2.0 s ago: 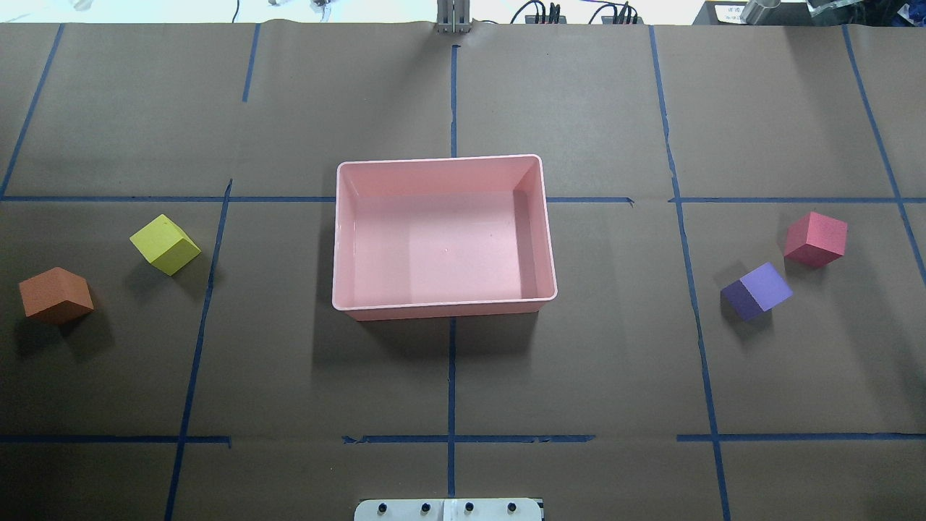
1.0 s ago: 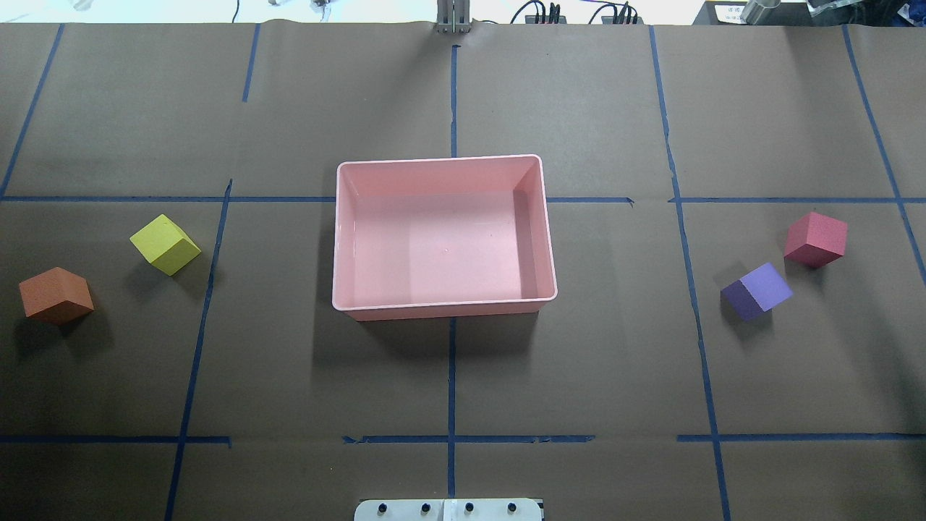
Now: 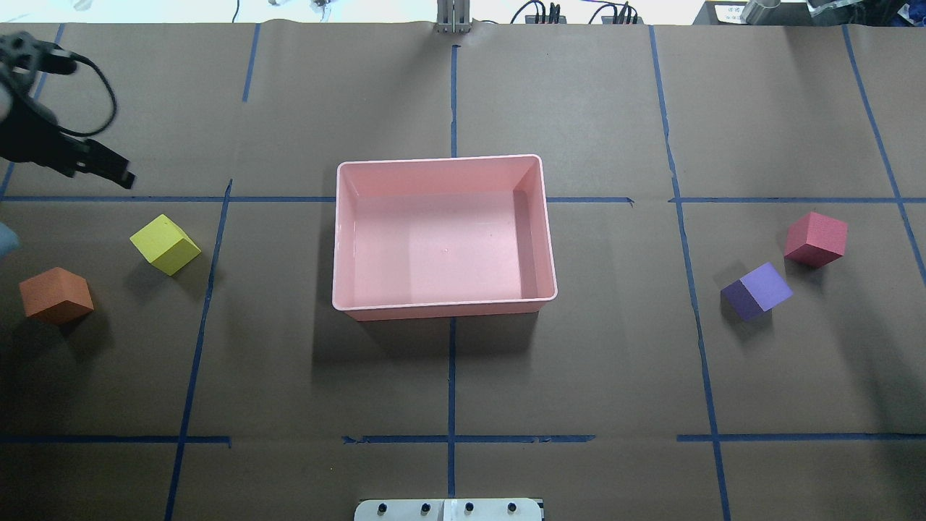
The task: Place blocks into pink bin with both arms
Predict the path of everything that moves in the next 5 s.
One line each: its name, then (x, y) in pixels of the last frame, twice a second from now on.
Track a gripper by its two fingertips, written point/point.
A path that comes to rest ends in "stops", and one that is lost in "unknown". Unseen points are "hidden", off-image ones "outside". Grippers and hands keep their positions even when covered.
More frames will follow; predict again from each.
yellow block: (165, 245) (165, 245) (165, 245) (165, 245) (166, 245) (182, 250) (258, 237) (334, 224) (409, 211) (433, 226) (449, 236)
robot's left gripper: (73, 170)/(126, 182) (125, 179)/(167, 206) (128, 194)/(161, 229) (138, 211)/(169, 246) (146, 228)/(175, 261) (171, 244)/(194, 268) (170, 219)/(196, 235) (288, 220)/(324, 222) (386, 213)/(425, 209) (343, 215)/(405, 218) (292, 217)/(355, 226)
robot's right gripper: outside outside outside outside outside outside outside outside outside (892, 175)/outside (793, 207)/(844, 191)

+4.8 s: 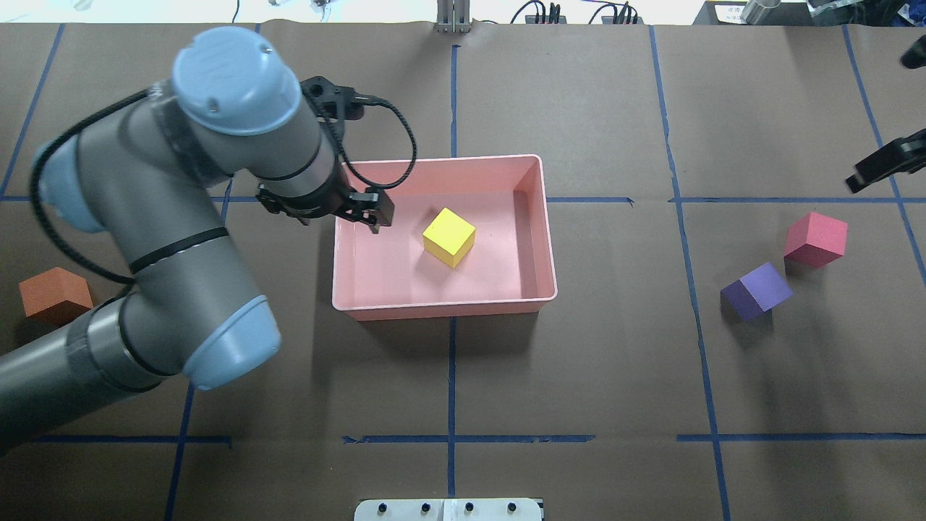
purple block: (755, 291) (755, 291) (755, 291) (755, 291) (725, 259) (695, 226) (627, 212) (547, 220) (484, 258) (463, 277) (461, 280)
robot's left gripper: (300, 217)/(363, 226) (289, 216)/(352, 226) (289, 216)/(352, 226) (288, 217)/(351, 226) (284, 214)/(347, 224) (202, 184)/(265, 198) (41, 156)/(100, 181) outside/(25, 203) outside outside outside
robot's right gripper: (825, 194)/(876, 177) (759, 247)/(808, 230) (750, 283)/(797, 266) (742, 304)/(787, 286) (737, 299)/(767, 287) (691, 245)/(728, 237) (606, 215)/(648, 214) (522, 220)/(564, 222) (481, 227)/(541, 233) (507, 224)/(571, 224) (541, 196)/(606, 196)

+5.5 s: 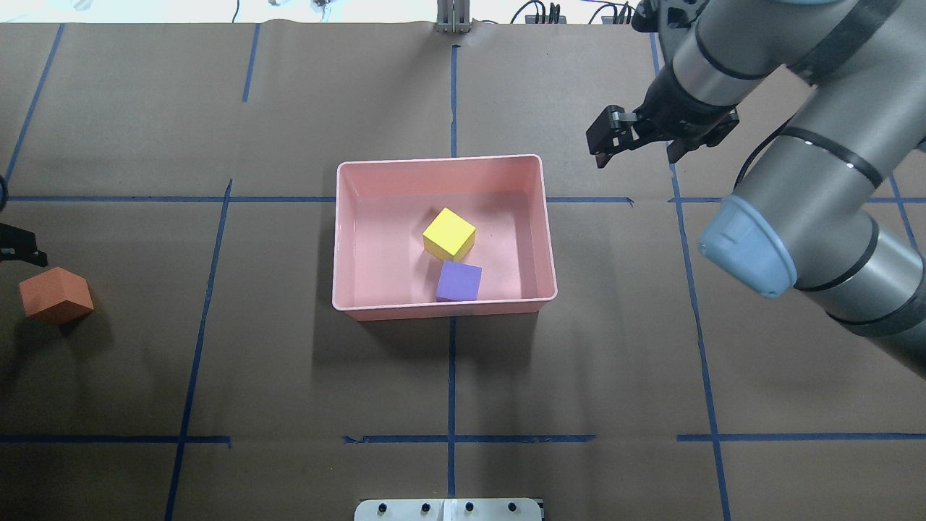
orange block: (56, 295) (56, 295) (57, 296) (73, 291) (149, 251) (276, 187) (364, 186) (388, 215) stops
robot's left gripper: outside/(40, 260) (9, 296)/(65, 276) (26, 300)/(80, 282) (54, 302)/(88, 291) (128, 255)/(162, 244) (266, 184)/(302, 175) (333, 170)/(387, 160) (335, 166)/(398, 156) stops
robot's right gripper: (602, 161)/(668, 157) (624, 154)/(689, 148) (634, 158)/(699, 153) (638, 160)/(704, 154) (645, 162)/(710, 157) (699, 155)/(762, 143) (798, 167)/(856, 147) (875, 201)/outside (862, 187)/(925, 196) (814, 198)/(867, 215) (804, 218)/(858, 234)

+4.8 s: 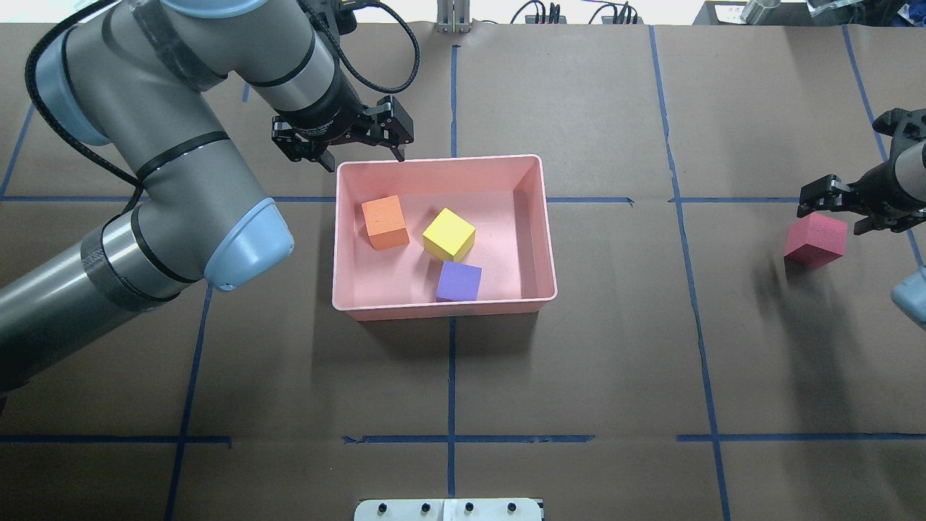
red block: (816, 239) (811, 231) (805, 224) (779, 208) (697, 190) (603, 201) (541, 224) (513, 267) (508, 282) stops
robot's left gripper: (335, 165)/(399, 155) (335, 165)/(399, 155) (333, 166)/(396, 156) (302, 179)/(365, 172) (193, 155)/(257, 167) (86, 131)/(145, 153) (69, 137)/(125, 156) (37, 126)/(95, 144) outside outside outside
robot's right gripper: (804, 212)/(857, 228) (800, 232)/(854, 245) (794, 236)/(832, 244) (768, 198)/(805, 205) (679, 182)/(719, 187) (570, 199)/(613, 203) (504, 212)/(564, 217) (543, 183)/(609, 184) (718, 139)/(781, 128) outside outside

